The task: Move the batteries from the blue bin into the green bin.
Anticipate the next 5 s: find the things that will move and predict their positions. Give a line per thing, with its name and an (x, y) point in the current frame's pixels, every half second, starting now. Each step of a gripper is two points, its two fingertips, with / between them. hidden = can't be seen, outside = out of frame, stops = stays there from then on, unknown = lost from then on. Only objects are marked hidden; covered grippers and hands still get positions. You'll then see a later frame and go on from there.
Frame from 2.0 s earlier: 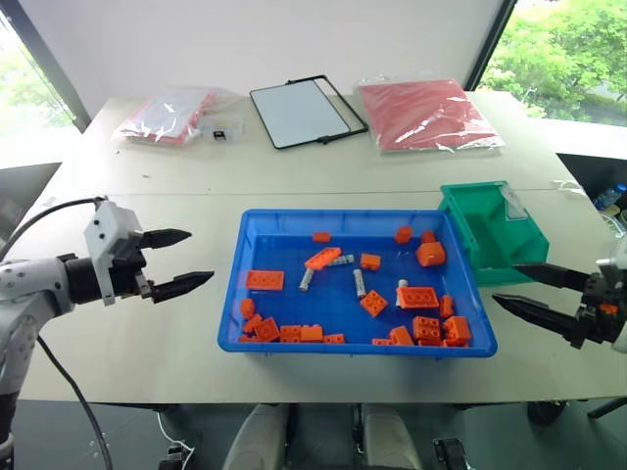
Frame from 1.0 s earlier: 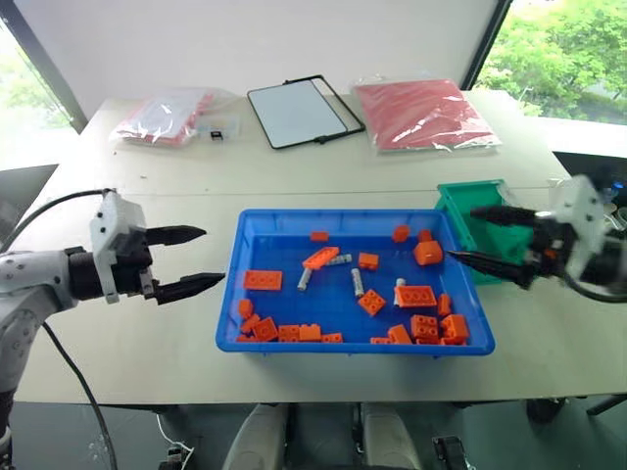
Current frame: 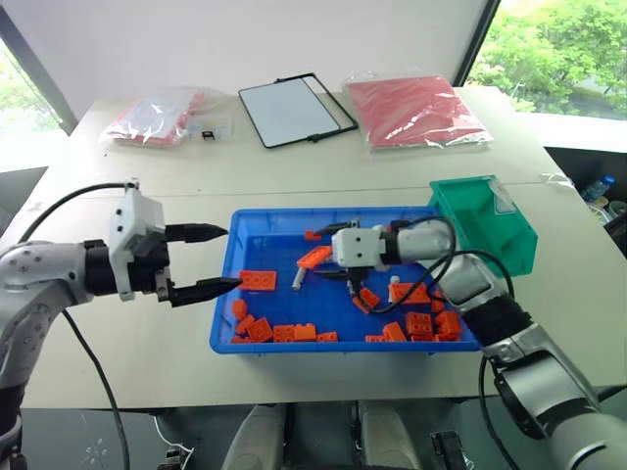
long orange brick: (315, 258) (310, 258) (247, 246) (249, 257) (251, 256) (251, 256) (247, 258) (247, 258) (256, 254) stops
grey battery: (299, 277) (296, 276) (295, 277) (295, 277) (297, 277) (297, 277) (293, 277) (285, 277) (381, 189) hidden hidden
grey battery: (332, 259) hidden (335, 273) (335, 273) hidden hidden hidden hidden (350, 275) stops
left gripper: (228, 232)/(243, 280) (230, 228)/(244, 277) (233, 223)/(248, 270) (230, 230)/(247, 276) (234, 221)/(246, 268) (226, 223)/(240, 270) (227, 221)/(242, 268) (227, 214)/(243, 261) (235, 220)/(249, 267) (240, 216)/(255, 261) (242, 217)/(256, 263)
right gripper: (312, 233)/(313, 272) (302, 254)/(305, 265) (244, 239)/(245, 253) (284, 200)/(271, 230) (293, 262)/(288, 268) (303, 265)/(300, 272) (286, 273)/(283, 278) (287, 275)/(283, 281) (397, 193)/(394, 199) (442, 215)/(433, 221) (365, 233)/(338, 245)

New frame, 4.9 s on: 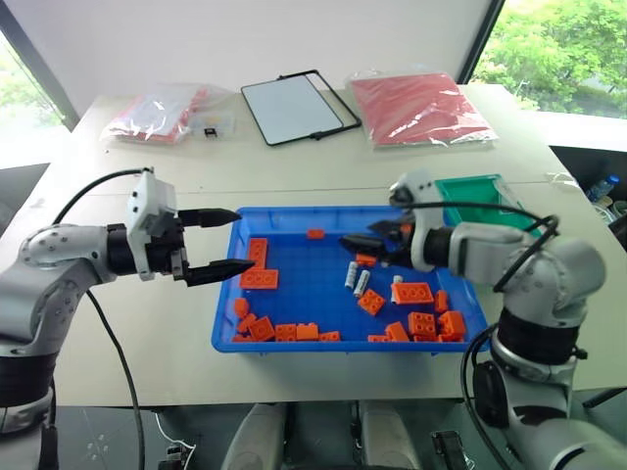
grey battery: (351, 275) (346, 275) (346, 275) (344, 272) (410, 256) (477, 240) hidden hidden hidden hidden hidden
grey battery: (362, 284) (357, 283) (357, 283) (353, 285) (347, 291) (341, 297) (344, 297) (343, 296) (341, 295) (337, 293) (333, 291)
left gripper: (242, 216)/(256, 262) (244, 217)/(257, 263) (242, 218)/(255, 264) (243, 211)/(257, 258) (252, 211)/(265, 258) (261, 211)/(273, 258) (260, 213)/(272, 259) (255, 215)/(267, 261) (250, 215)/(262, 263) (248, 213)/(262, 260) (247, 211)/(263, 258)
right gripper: (366, 227)/(339, 240) (359, 255)/(335, 263) (351, 266)/(337, 272) (326, 270)/(318, 275) (397, 242)/(391, 248) (467, 213)/(463, 220) (384, 236)/(367, 249) (343, 283)/(334, 289) (348, 284)/(342, 289) (338, 285)/(335, 292) (328, 285)/(328, 295)

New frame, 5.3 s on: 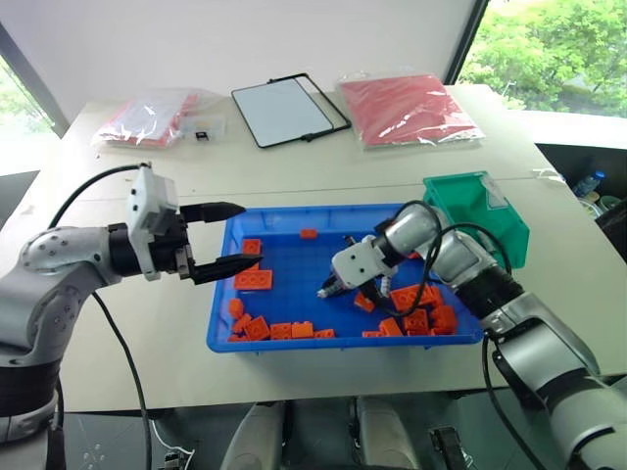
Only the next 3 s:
grey battery: (330, 290) (386, 268) (459, 245) (473, 241) (473, 241) hidden (475, 243)
grey battery: (386, 285) (386, 285) (386, 285) (386, 285) (396, 268) (422, 227) (466, 193)
left gripper: (246, 210)/(264, 257) (253, 207)/(269, 254) (261, 206)/(275, 253) (263, 207)/(276, 253) (263, 207)/(277, 253) (265, 205)/(279, 252) (266, 203)/(280, 250)
right gripper: (322, 286)/(324, 297) (379, 247)/(377, 255) (453, 204)/(447, 207) (420, 235)/(413, 240) (399, 258)/(393, 264) (422, 226)/(419, 231) (466, 197)/(464, 204)

